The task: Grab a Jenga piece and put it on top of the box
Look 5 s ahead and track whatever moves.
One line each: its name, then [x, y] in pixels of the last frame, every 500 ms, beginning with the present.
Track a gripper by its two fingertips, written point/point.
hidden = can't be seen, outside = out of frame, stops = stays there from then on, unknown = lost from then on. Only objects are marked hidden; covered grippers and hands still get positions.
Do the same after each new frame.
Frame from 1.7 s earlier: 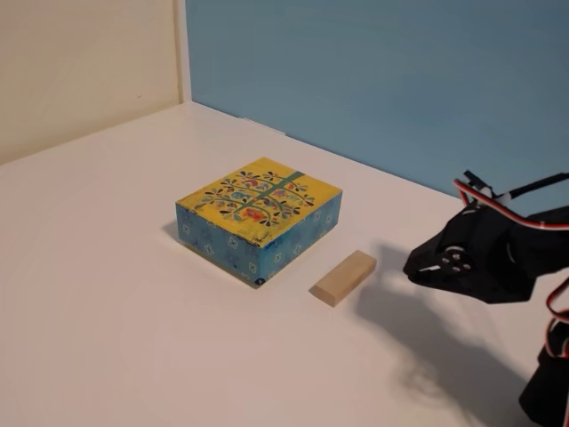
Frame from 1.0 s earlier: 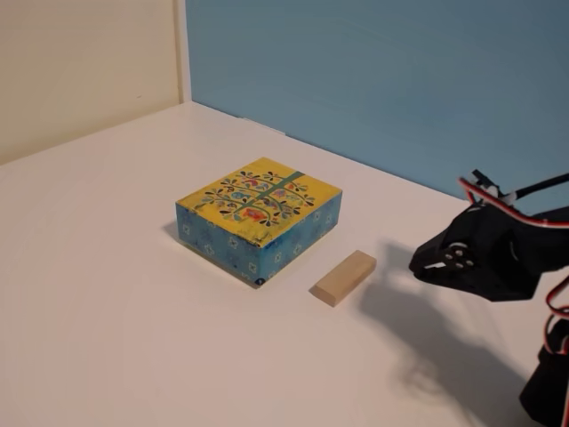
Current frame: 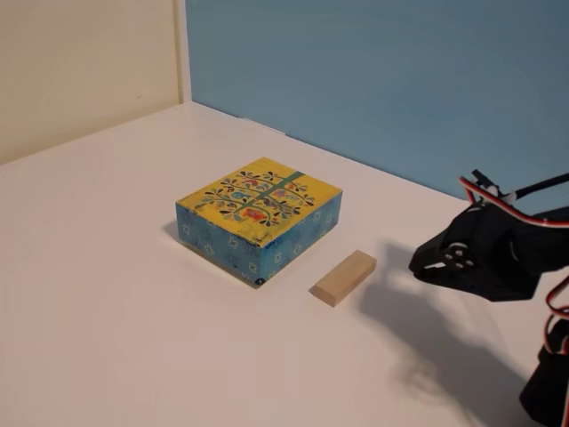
gripper: [415, 273]/[415, 273] [415, 273]/[415, 273] [427, 270]/[427, 270] [433, 226]/[433, 226] [427, 226]/[421, 220] [390, 254]/[361, 236] [362, 267]/[316, 247] [364, 276]/[321, 261] [369, 275]/[331, 262] [376, 288]/[338, 276] [367, 298]/[329, 287]

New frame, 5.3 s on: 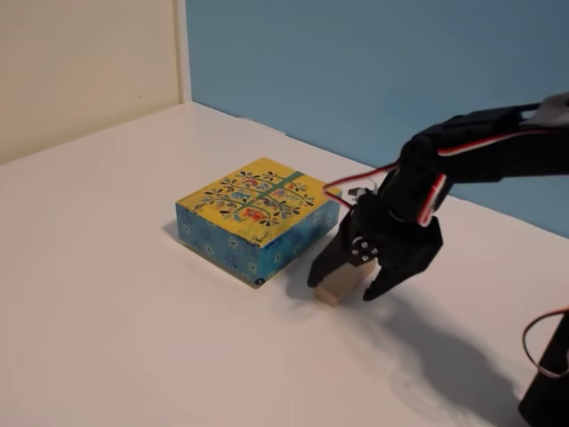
wooden Jenga block: [345, 278] [339, 274] [340, 267] [346, 258] [346, 239] [341, 167] [321, 138] [277, 164] [260, 189] [264, 197] [260, 197]
gripper: [361, 300]/[317, 288] [349, 295]/[299, 281] [346, 277]/[304, 263] [351, 270]/[336, 264] [353, 241]/[338, 232] [350, 169]/[336, 155] [325, 131]/[311, 114] [287, 168]/[271, 155] [269, 194]/[254, 184] [271, 204]/[256, 195] [268, 200]/[254, 191]

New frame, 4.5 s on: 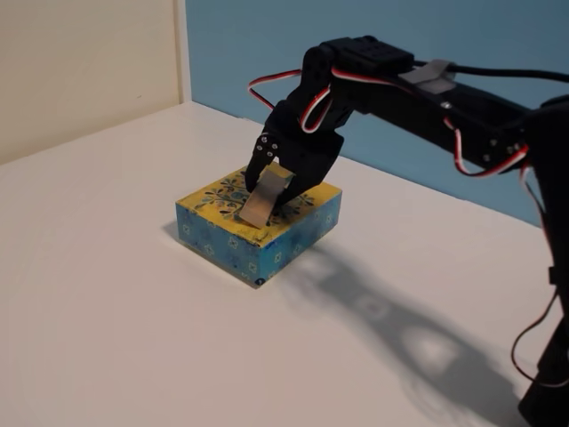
wooden Jenga block: [264, 197] [260, 197] [256, 196] stops
gripper: [271, 204]/[256, 195] [268, 200]/[254, 191] [272, 198]/[230, 172] [294, 150]/[289, 145] [341, 125]/[341, 125] [364, 196]/[364, 196] [387, 233]/[387, 233] [395, 264]/[395, 264] [402, 265]/[402, 265] stops

